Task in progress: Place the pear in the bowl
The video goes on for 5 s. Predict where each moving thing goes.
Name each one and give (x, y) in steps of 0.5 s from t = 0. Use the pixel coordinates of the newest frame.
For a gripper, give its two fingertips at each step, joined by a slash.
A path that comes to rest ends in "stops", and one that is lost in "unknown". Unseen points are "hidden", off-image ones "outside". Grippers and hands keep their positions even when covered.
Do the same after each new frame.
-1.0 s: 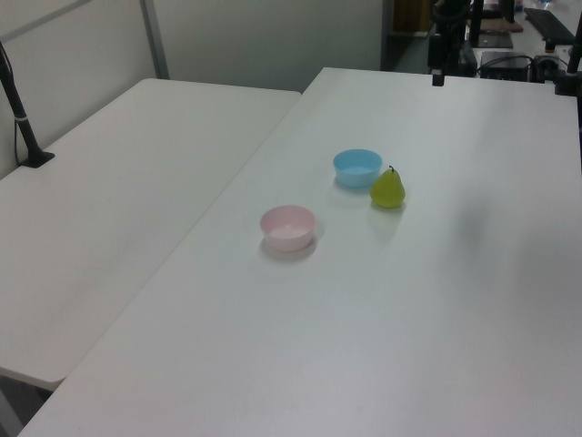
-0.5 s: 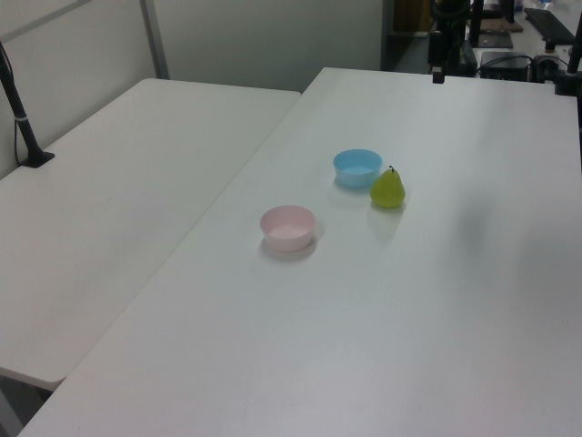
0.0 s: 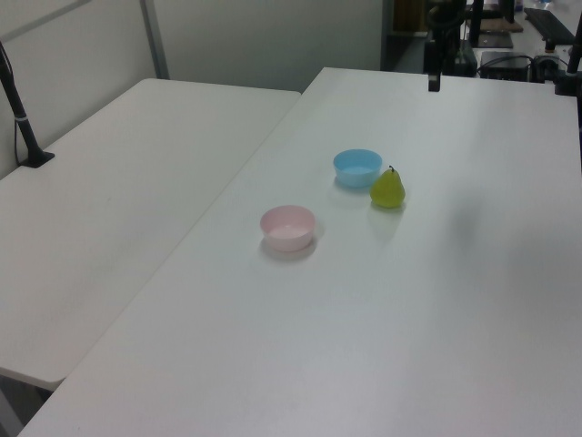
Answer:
green pear: (387, 189) (387, 189) (387, 189) (387, 190) (381, 177) (356, 149) (318, 170) (297, 196) (296, 215) (291, 222) (289, 222)
gripper: (447, 77)/(434, 93) (413, 134)/(401, 155) (391, 173)/(382, 196) (392, 184)/(385, 203) (388, 177)/(381, 195) (361, 141)/(352, 156) (325, 166)/(311, 181) (304, 192)/(288, 206) (304, 211)/(288, 227) (306, 207)/(286, 229) (334, 166)/(313, 187)

